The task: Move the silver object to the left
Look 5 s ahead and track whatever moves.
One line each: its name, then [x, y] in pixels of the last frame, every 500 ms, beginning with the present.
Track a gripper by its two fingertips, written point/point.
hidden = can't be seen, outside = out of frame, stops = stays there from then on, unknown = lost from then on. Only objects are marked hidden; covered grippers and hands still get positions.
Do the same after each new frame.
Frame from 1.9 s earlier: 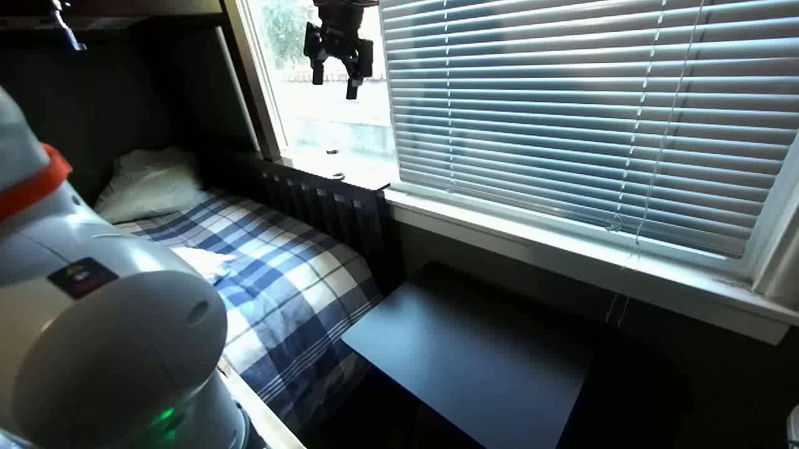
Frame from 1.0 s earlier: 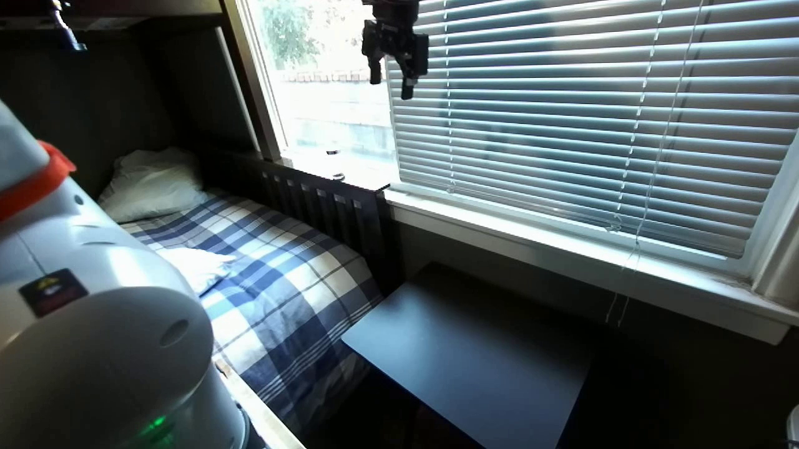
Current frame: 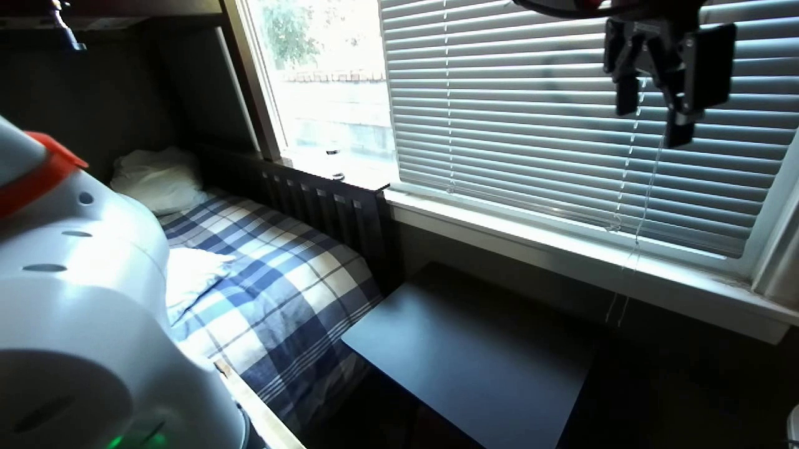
gripper: [680, 143]/[630, 115] outside/[767, 207] outside outside outside outside outside outside outside outside outside

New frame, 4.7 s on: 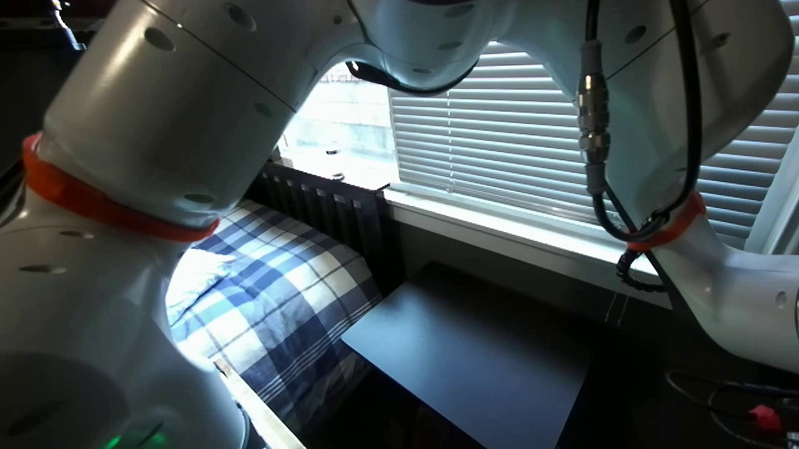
small silver cylinder: hidden hidden hidden hidden hidden hidden hidden [416, 258] [412, 256] [398, 247] [389, 241]
gripper: outside outside outside outside outside [615, 383]/[592, 355] [487, 297]/[468, 287] [424, 246]/[406, 243] [422, 245]/[404, 242] [402, 231]/[384, 229] [392, 231]/[375, 229]

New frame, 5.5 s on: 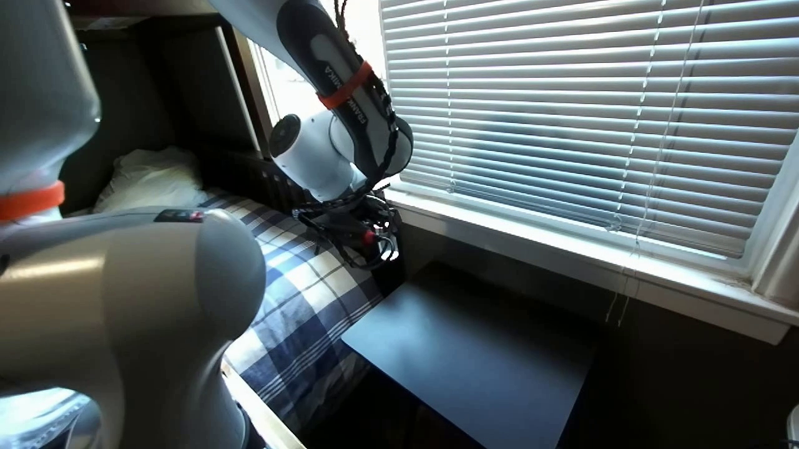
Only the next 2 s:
small silver cylinder: [387, 244] [401, 252] [425, 268] [439, 279] hidden
gripper: [394, 233]/[377, 231] [407, 238]/[392, 236] [434, 257]/[419, 253] [451, 271]/[429, 266] [459, 290]/[428, 283]

